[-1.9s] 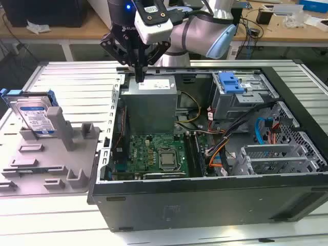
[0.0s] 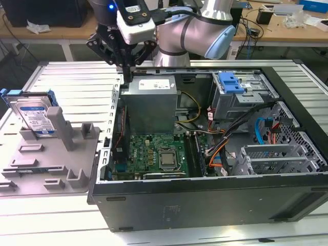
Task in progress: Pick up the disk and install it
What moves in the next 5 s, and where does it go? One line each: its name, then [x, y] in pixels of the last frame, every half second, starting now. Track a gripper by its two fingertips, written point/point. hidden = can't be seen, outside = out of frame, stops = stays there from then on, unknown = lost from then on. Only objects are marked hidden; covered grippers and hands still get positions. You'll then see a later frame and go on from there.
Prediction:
gripper: [133, 81]/[133, 81] [125, 81]/[125, 81] [116, 81]/[116, 81] [105, 81]/[105, 81] [94, 81]/[94, 81] [84, 80]/[84, 80] [72, 80]/[71, 80] [61, 80]/[61, 80] [48, 80]/[47, 80] [37, 80]/[37, 80] [27, 79]/[27, 79]

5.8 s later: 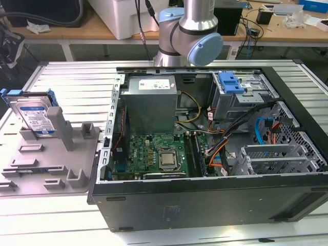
gripper: [15, 78]/[14, 78] [15, 78]/[14, 78] [14, 78]/[14, 78] [14, 78]/[13, 78] [14, 78]/[14, 78] [15, 78]/[15, 78] [13, 78]/[12, 78] [10, 78]/[10, 78] [13, 78]/[3, 79] [16, 77]/outside [16, 77]/outside

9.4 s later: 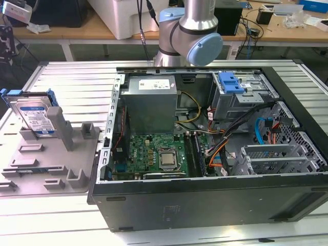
gripper: [10, 79]/outside [11, 79]/outside [10, 79]/[1, 89] [13, 80]/[5, 90] [15, 80]/[7, 90] [15, 80]/[7, 90] [16, 78]/[9, 88] stops

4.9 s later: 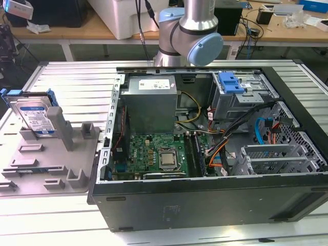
gripper: [15, 77]/[8, 87] [15, 78]/[8, 88] [15, 78]/[8, 89] [14, 79]/[8, 90] [15, 80]/[8, 91] [14, 81]/[8, 92] [15, 82]/[8, 93] [15, 83]/[8, 94] [15, 84]/[9, 95] stops

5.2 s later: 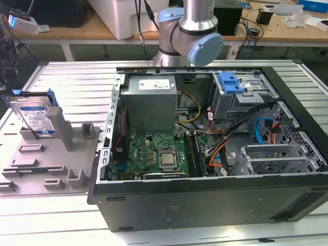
gripper: [16, 87]/[10, 97] [17, 88]/[11, 98] [18, 89]/[11, 100] [18, 90]/[12, 101] [19, 91]/[12, 101] [19, 92]/[13, 102] [20, 93]/[14, 104] [21, 94]/[15, 105] [21, 95]/[15, 106] stops

